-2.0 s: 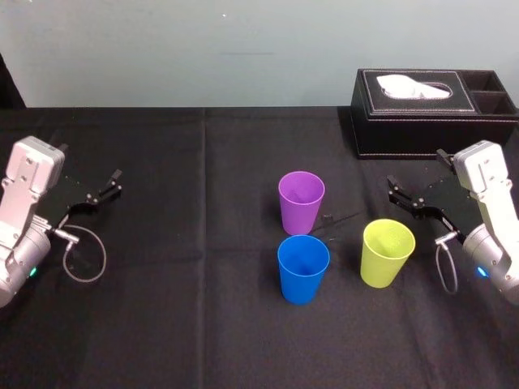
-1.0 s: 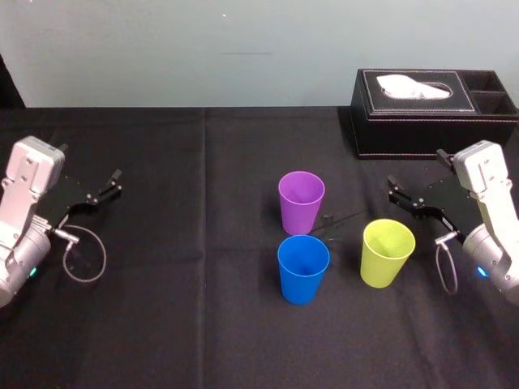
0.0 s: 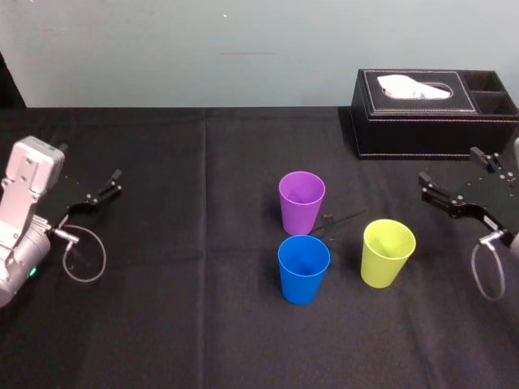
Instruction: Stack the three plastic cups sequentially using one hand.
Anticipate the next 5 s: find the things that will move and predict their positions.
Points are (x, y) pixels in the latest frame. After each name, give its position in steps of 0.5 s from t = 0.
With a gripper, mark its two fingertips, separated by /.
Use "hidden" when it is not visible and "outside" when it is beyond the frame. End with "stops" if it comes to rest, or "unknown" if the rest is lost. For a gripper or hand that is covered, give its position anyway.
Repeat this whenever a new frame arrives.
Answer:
robot's right gripper: (421, 175)/(468, 153) (430, 203)/(474, 175) (417, 231)/(457, 196) (401, 249)/(440, 213) (401, 273)/(439, 237) (397, 284)/(434, 250) (386, 282)/(421, 249) (372, 276)/(407, 244) (362, 268)/(397, 237) (357, 261)/(393, 231) (359, 260)/(392, 233)

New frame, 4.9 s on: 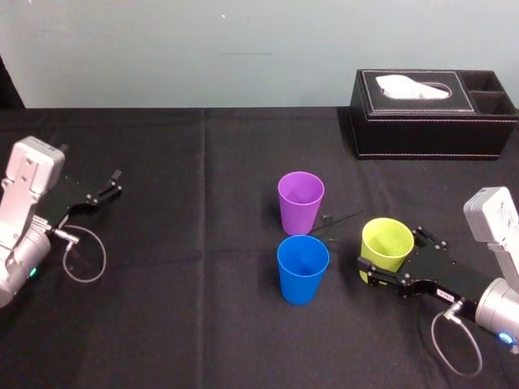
lime green plastic cup: (385, 251) (384, 251) (382, 242) (373, 205) (345, 169) (312, 156) (304, 158) (308, 168) (310, 172) (302, 195) (302, 195)
robot's right gripper: (359, 260)/(393, 232) (362, 257)/(389, 235) (361, 253)/(388, 231) (351, 211)/(380, 189) (325, 172)/(355, 150) (295, 162)/(324, 141) (286, 164)/(315, 144) (288, 174)/(316, 154) (289, 177)/(317, 157) (284, 180)/(322, 153) (286, 181)/(324, 154)

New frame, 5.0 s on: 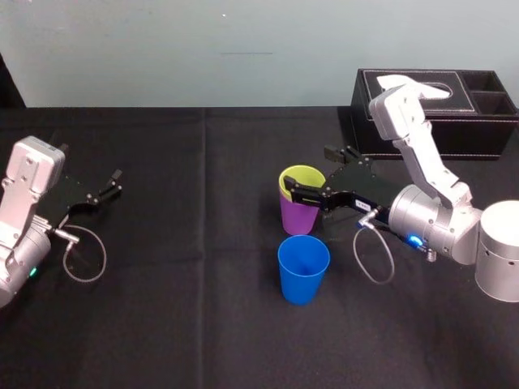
blue plastic cup: (302, 268) (302, 268) (302, 268) (302, 268) (302, 268) (302, 268) (303, 268) (303, 267) (303, 267) (305, 264) (313, 245)
robot's right gripper: (286, 181)/(324, 154) (313, 199)/(350, 170) (332, 256)/(363, 220) (326, 299)/(354, 259) (313, 300)/(340, 260) (302, 292)/(330, 253) (288, 286)/(316, 249) (284, 284)/(312, 248) (287, 278)/(308, 251) (288, 278)/(308, 252) (297, 256)/(319, 231)

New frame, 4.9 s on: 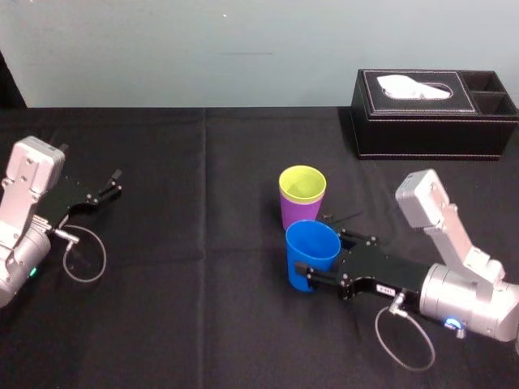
blue plastic cup: (311, 254) (322, 208) (326, 170) (316, 154) (307, 157) (303, 161) (302, 167) (303, 178) (302, 190) stops
robot's right gripper: (295, 265)/(316, 239) (311, 209)/(335, 184) (309, 174)/(334, 152) (300, 162)/(325, 140) (292, 165)/(317, 144) (289, 170)/(313, 149) (289, 172)/(313, 151) (285, 176)/(318, 147) (286, 170)/(320, 140) (335, 148)/(374, 120) (376, 160)/(417, 134)

